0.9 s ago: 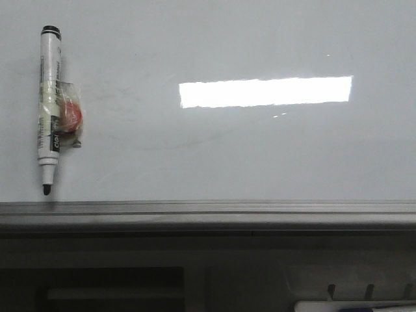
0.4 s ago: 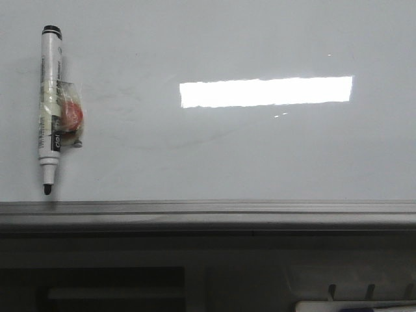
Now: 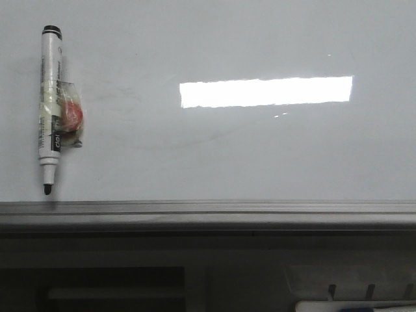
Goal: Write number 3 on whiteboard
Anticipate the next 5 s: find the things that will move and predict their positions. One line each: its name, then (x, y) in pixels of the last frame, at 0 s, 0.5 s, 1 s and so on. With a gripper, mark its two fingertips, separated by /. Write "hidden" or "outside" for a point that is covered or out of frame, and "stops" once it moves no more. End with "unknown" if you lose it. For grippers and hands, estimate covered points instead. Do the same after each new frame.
white marker with taped red magnet: (54, 110) (54, 110) (54, 110) (55, 110) (56, 109) (57, 109) (57, 109) (57, 109) (68, 112) (112, 125) (147, 139)
left gripper: outside outside outside outside outside outside outside (65, 145)/(56, 138) (83, 149)/(72, 139) (101, 183)/(91, 160) (115, 212)/(107, 178)

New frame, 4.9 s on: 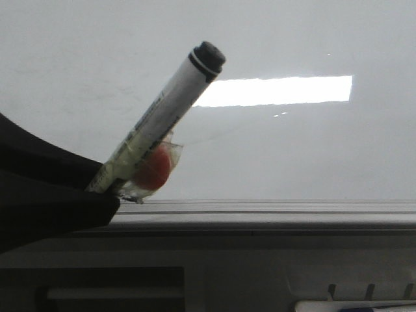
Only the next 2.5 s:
white marker with taped red magnet: (147, 135) (147, 152) (147, 169) (146, 177) (165, 46) (174, 7)
left gripper: (115, 210)/(107, 177) (116, 220)/(108, 185) (116, 231)/(110, 193) (116, 236)/(106, 172) (50, 120)/(26, 54) outside

